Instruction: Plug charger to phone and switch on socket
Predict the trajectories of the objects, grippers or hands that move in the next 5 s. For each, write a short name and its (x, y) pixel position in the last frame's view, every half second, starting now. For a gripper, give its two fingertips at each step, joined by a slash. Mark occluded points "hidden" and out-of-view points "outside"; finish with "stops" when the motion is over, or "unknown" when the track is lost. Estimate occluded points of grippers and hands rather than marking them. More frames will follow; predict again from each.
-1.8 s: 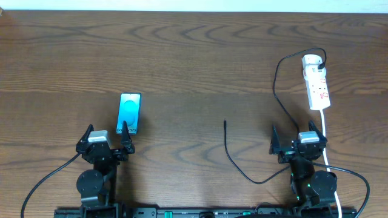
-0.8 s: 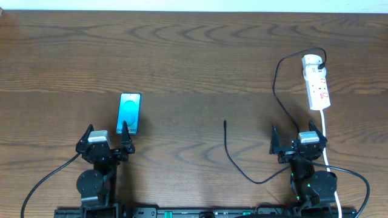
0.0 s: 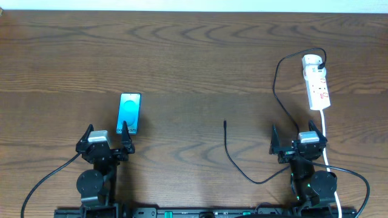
robot's left gripper: (93, 126)/(125, 124) (93, 126)/(125, 124) (90, 120)/(123, 118) (83, 77)/(117, 75) (101, 91)/(129, 88) (104, 93)/(133, 89) (118, 100)/(145, 99) (118, 105)/(144, 105) (113, 109)/(140, 108) (116, 113)/(142, 112) (122, 113)/(136, 112)

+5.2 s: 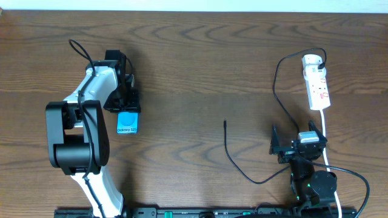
robot's left gripper: (125, 112)/(133, 112) (115, 112)/(142, 112) (116, 112)/(141, 112) (117, 112)/(141, 111) (117, 112)/(141, 111) (118, 112)/(140, 111) stops

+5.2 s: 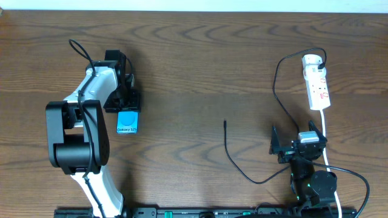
blue-screen smartphone: (129, 113) (129, 113) (129, 113) (129, 113) (129, 113) (128, 111) (127, 102) (136, 90) (151, 87) (153, 81) (152, 76)
robot's left gripper: (121, 112)/(137, 111) (121, 112)/(137, 111) (121, 112)/(137, 111) (121, 112)/(137, 111) (121, 112)/(137, 111) (120, 110)/(137, 109) (119, 101)/(136, 101) (128, 87)/(145, 86) (146, 87)/(159, 78) (155, 88)/(161, 70) (150, 83)/(151, 62)

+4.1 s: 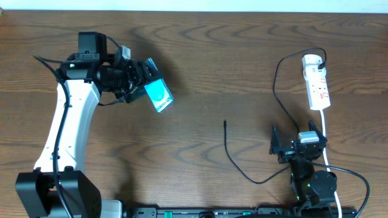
blue-screen smartphone: (154, 86) (153, 80) (152, 76) (152, 75) (152, 73) (152, 69) (152, 66) (149, 65) (138, 80) (121, 101) (114, 105)
robot's left gripper: (149, 88)/(161, 76) (153, 86)/(157, 67) (151, 82)/(151, 62) (151, 82)/(151, 62) (152, 83)/(151, 61) (153, 78)/(150, 55) (153, 77)/(149, 54) (151, 77)/(146, 54) (136, 86)/(137, 65) (109, 106)/(123, 91) (103, 107)/(117, 93)

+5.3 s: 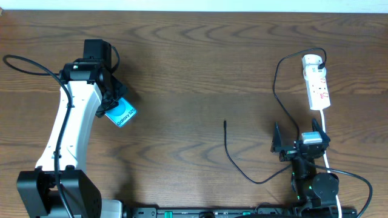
blue-screen smartphone: (114, 105) (113, 104) (114, 104) (114, 104) (116, 103) (118, 103) (119, 101) (127, 99) (136, 97) (140, 97) (144, 98)
robot's left gripper: (103, 107)/(117, 93) (102, 105)/(117, 92) (103, 106)/(117, 92) (103, 106)/(117, 92) (106, 106)/(119, 92) (106, 106)/(120, 91) (108, 104)/(121, 89) (119, 105)/(127, 87) (131, 105)/(135, 86) (136, 106)/(138, 87) (139, 106)/(142, 87)
robot's right gripper: (276, 123)/(311, 120) (268, 124)/(304, 112) (247, 91)/(273, 71) (228, 79)/(247, 70) (211, 85)/(232, 76) (212, 84)/(233, 77) (195, 82)/(207, 79) (180, 98)/(180, 90) (168, 103)/(170, 95) (163, 106)/(165, 99) (155, 109)/(158, 101)

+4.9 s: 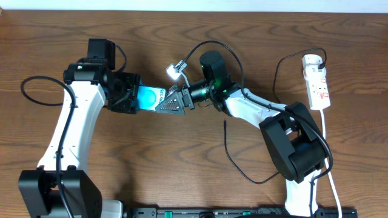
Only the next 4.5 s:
blue-screen smartphone: (143, 97) (149, 99) (150, 99) (151, 98) (151, 96) (150, 96) (146, 96) stops
robot's left gripper: (138, 106)/(141, 87) (142, 107)/(146, 88) (144, 107)/(148, 88) (145, 108)/(148, 88) (148, 107)/(148, 88) (148, 106)/(147, 87) (143, 106)/(142, 87) stops
robot's right gripper: (156, 109)/(159, 101) (152, 110)/(155, 101) (151, 107)/(155, 101) (149, 97)/(157, 96) (147, 89)/(156, 90) (144, 92)/(152, 93) (144, 93)/(152, 94) (146, 94)/(150, 95) stops

